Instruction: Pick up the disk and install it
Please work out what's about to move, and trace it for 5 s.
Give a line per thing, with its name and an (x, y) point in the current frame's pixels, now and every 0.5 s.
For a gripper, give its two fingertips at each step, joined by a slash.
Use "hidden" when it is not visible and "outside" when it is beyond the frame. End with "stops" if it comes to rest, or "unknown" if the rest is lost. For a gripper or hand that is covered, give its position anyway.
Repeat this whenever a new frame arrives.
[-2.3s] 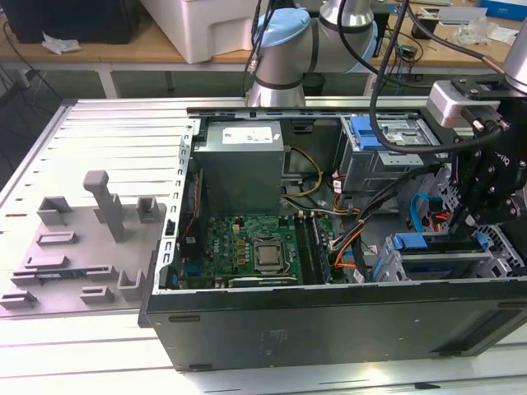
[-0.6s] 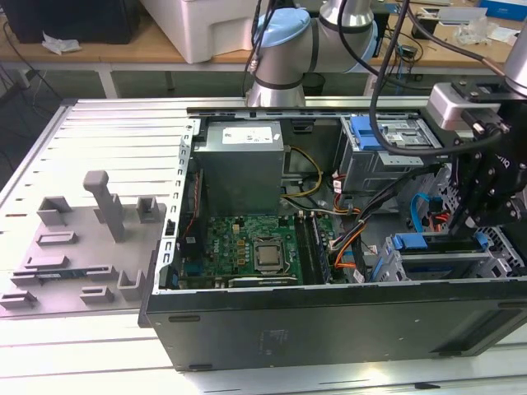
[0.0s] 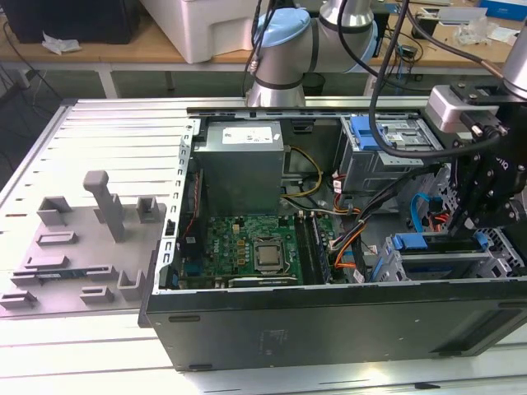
gripper: (458, 229)/(460, 233) (457, 229)/(460, 233) (457, 230)/(459, 234) (457, 230)/(459, 234) (457, 230)/(459, 234) (456, 229)/(460, 235) (453, 224)/(463, 240) (454, 222)/(464, 239) (455, 210)/(465, 226) (450, 194)/(460, 209) (450, 193)/(460, 208)

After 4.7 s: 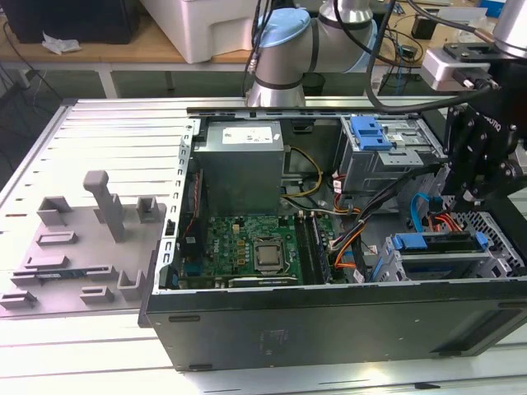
gripper: (450, 193)/(460, 208) (450, 193)/(459, 208) (450, 193)/(459, 208) (450, 193)/(459, 208) (457, 187)/(468, 202) (458, 187)/(469, 199) (451, 182)/(462, 194) (439, 183)/(450, 195) (431, 185)/(441, 197) (431, 188)/(441, 200) (433, 192)/(443, 204)

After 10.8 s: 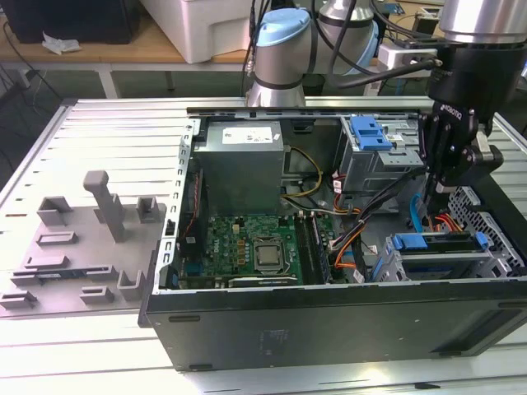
gripper: (434, 202)/(436, 205) (439, 206)/(442, 209) (444, 211)/(447, 214) (445, 212)/(447, 215) (445, 212)/(447, 215) (445, 212)/(448, 215) (446, 212)/(448, 215) (446, 214)/(449, 217) stops

